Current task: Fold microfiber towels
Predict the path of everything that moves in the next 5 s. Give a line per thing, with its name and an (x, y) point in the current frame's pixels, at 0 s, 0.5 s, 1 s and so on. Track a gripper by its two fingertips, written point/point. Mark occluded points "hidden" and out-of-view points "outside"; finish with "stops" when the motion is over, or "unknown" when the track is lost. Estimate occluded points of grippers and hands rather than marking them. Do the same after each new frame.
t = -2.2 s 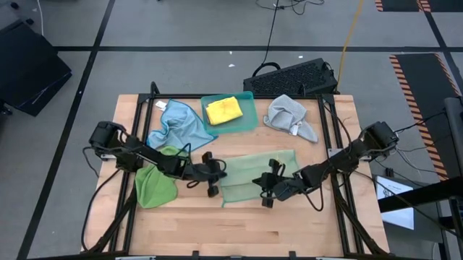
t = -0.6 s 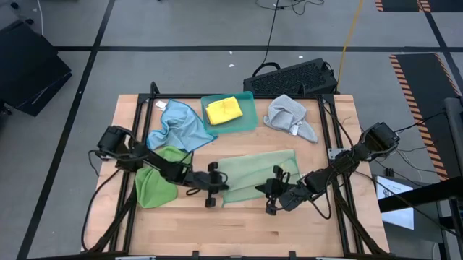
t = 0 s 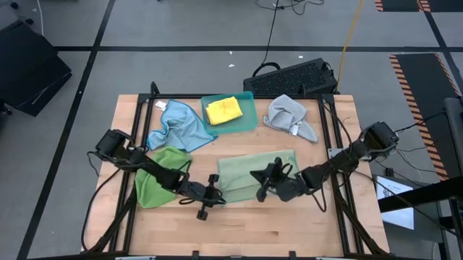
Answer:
robot's left gripper: (226, 203)/(225, 204) (220, 175)/(221, 177) (227, 193)/(227, 195) (225, 200)/(225, 201) (225, 185)/(225, 186) stops
robot's right gripper: (250, 172)/(250, 172) (247, 163)/(247, 163) (247, 161)/(247, 161) (244, 166)/(244, 166) (250, 176)/(250, 176) (262, 186)/(262, 186) (268, 188)/(268, 188) (265, 187)/(265, 187) (271, 189)/(271, 189) (280, 200)/(280, 199) (290, 212)/(290, 212)

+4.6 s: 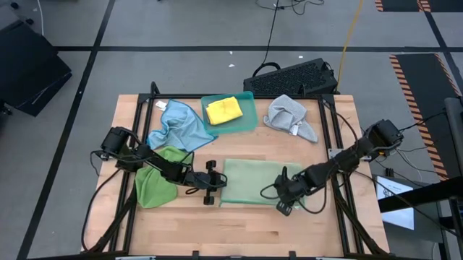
pale green microfiber towel: (263, 183) (263, 183) (260, 183) (257, 183) (257, 183) (257, 183) (256, 184) (253, 186) (250, 189) stops
robot's left gripper: (222, 185)/(222, 186) (222, 185)/(222, 186) (222, 186)/(222, 187) (217, 178)/(217, 179) (226, 176)/(227, 177) (239, 176)/(240, 177) (259, 185)/(259, 187) (279, 202)/(279, 213) (276, 203)/(278, 217) stops
robot's right gripper: (282, 203)/(282, 203) (289, 211)/(289, 211) (285, 197)/(285, 197) (291, 203)/(292, 202) (300, 210)/(299, 202) (297, 208)/(295, 202) (292, 201)/(292, 200) (284, 204)/(284, 204) (275, 208)/(275, 207) (281, 217)/(281, 216) (277, 213)/(277, 213)

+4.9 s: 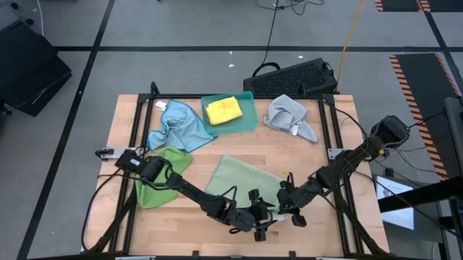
pale green microfiber towel: (249, 189) (249, 189) (246, 191) (243, 194) (241, 196) stops
robot's left gripper: (275, 206)/(278, 220) (276, 207)/(277, 216) (272, 220)/(272, 220) (259, 230)/(259, 230) (257, 224)/(257, 224) (256, 218)/(256, 218) (256, 215)/(256, 215) (249, 214)/(249, 214) (245, 217)/(245, 217) (244, 208)/(245, 209) (244, 207)/(244, 208)
robot's right gripper: (277, 214)/(277, 213) (276, 213)/(276, 213) (279, 219)/(277, 214) (293, 226)/(287, 215) (288, 230)/(282, 221) (282, 228)/(276, 216) (276, 225)/(274, 220) (276, 229)/(275, 228) (278, 231)/(276, 225) (277, 235)/(274, 223) (273, 228)/(272, 216)

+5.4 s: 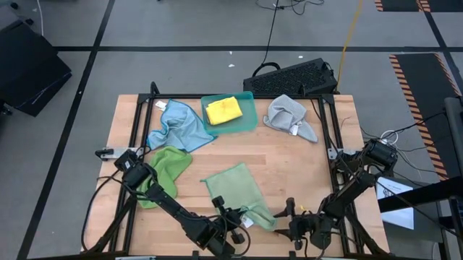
pale green microfiber towel: (239, 198) (239, 197) (239, 197) (239, 197) (242, 199) (247, 197) (258, 180) (270, 162) (268, 168) (262, 175) (256, 180)
robot's left gripper: (244, 207)/(244, 208) (245, 204)/(245, 205) (245, 205)/(245, 206) (243, 211)/(243, 211) (239, 217)/(240, 218) (250, 216)/(251, 216) (250, 209)/(251, 210) (261, 157)/(261, 158) (261, 154)/(261, 155) (247, 203)/(247, 204) (236, 196)/(236, 197)
robot's right gripper: (274, 231)/(272, 218) (269, 227)/(268, 214) (266, 223)/(267, 212) (266, 223)/(266, 219) (270, 221)/(270, 221) (278, 215)/(278, 215) (283, 212)/(283, 212) (288, 162)/(288, 162) (291, 158)/(291, 158) (280, 203)/(280, 203) (267, 199)/(267, 199)

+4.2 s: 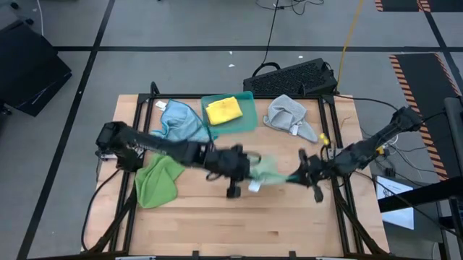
pale green microfiber towel: (266, 172) (260, 177) (253, 182) (248, 186) (247, 186) (246, 186) stops
robot's left gripper: (253, 178)/(253, 178) (241, 207)/(241, 207) (237, 186)/(237, 186) (235, 173)/(236, 173) (236, 170)/(236, 171) (234, 169)/(234, 170) (233, 162)/(238, 169) (239, 168)/(241, 174) (238, 168)/(239, 170) (246, 179)/(246, 181) (237, 190)/(237, 192)
robot's right gripper: (285, 181)/(285, 181) (274, 208)/(274, 208) (264, 189)/(264, 189) (263, 178)/(263, 177) (262, 172)/(262, 172) (261, 172)/(262, 168) (265, 170)/(267, 163) (255, 176)/(255, 172) (251, 176)/(252, 174) (251, 177)/(251, 175) (245, 190)/(245, 189)

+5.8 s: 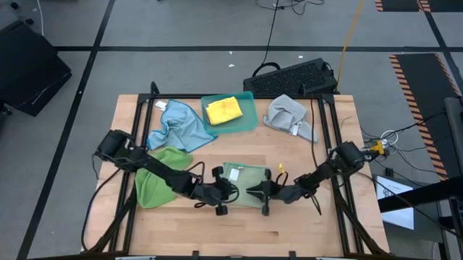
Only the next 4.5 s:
pale green microfiber towel: (245, 185) (246, 186) (246, 186) (246, 186) (246, 186) (246, 186) (246, 186) (245, 193) (238, 196) (236, 198)
robot's left gripper: (237, 190)/(237, 191) (233, 189)/(234, 190) (239, 188)/(239, 189) (256, 198)/(256, 206) (269, 205)/(269, 217) (265, 202)/(265, 214) (265, 200)/(265, 207) (258, 219)/(258, 219) (239, 221)/(239, 222) (248, 219)/(246, 229)
robot's right gripper: (246, 192)/(247, 191) (250, 197)/(250, 195) (253, 198)/(253, 197) (275, 189)/(275, 188) (280, 192)/(280, 190) (280, 194)/(280, 192) (278, 193)/(277, 192) (271, 203)/(270, 200) (271, 216)/(268, 206) (272, 215)/(268, 204)

